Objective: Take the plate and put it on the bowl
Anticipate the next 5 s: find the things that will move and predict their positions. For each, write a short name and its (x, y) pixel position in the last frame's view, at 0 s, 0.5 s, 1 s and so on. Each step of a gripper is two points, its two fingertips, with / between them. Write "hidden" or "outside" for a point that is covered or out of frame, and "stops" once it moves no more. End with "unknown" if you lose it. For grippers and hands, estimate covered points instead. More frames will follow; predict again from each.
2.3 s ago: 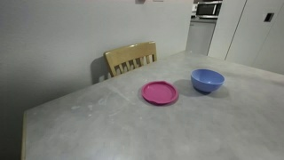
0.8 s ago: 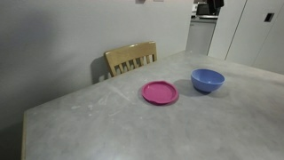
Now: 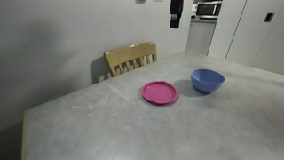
pink plate: (160, 92) (160, 92) (160, 92) (160, 92) (160, 92) (160, 92) (160, 92) (160, 92) (157, 92) (156, 90) (161, 80)
gripper: (175, 28)/(173, 28) (167, 45)/(163, 48) (167, 47)/(163, 50) (165, 66)/(154, 75) (163, 77)/(152, 89) (161, 82)/(151, 94) (154, 91)/(148, 104) (155, 95)/(152, 108) (152, 98)/(151, 105) (152, 99)/(151, 101) (151, 93)/(150, 95)

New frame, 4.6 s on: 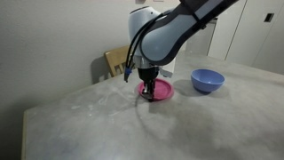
pink plate: (156, 89) (163, 78) (170, 67) (182, 61) (199, 69) (209, 74) (213, 76) (215, 75) (217, 74) (217, 73) (213, 74)
gripper: (152, 99)/(151, 101) (151, 90)/(150, 92) (156, 73)/(155, 75) (170, 69)/(169, 71) (185, 74)/(184, 76) (194, 82)/(192, 83) (197, 79)/(195, 80) (196, 74)/(195, 75) (201, 76)/(199, 76) (203, 76)/(201, 77) (199, 78)/(198, 79)

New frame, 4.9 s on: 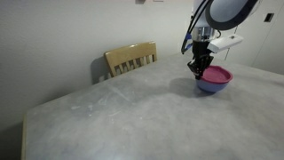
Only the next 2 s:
gripper: (200, 78)/(198, 79) (197, 79)/(196, 80) (200, 78)/(194, 81) (206, 69)/(193, 75) (219, 55)/(203, 64)

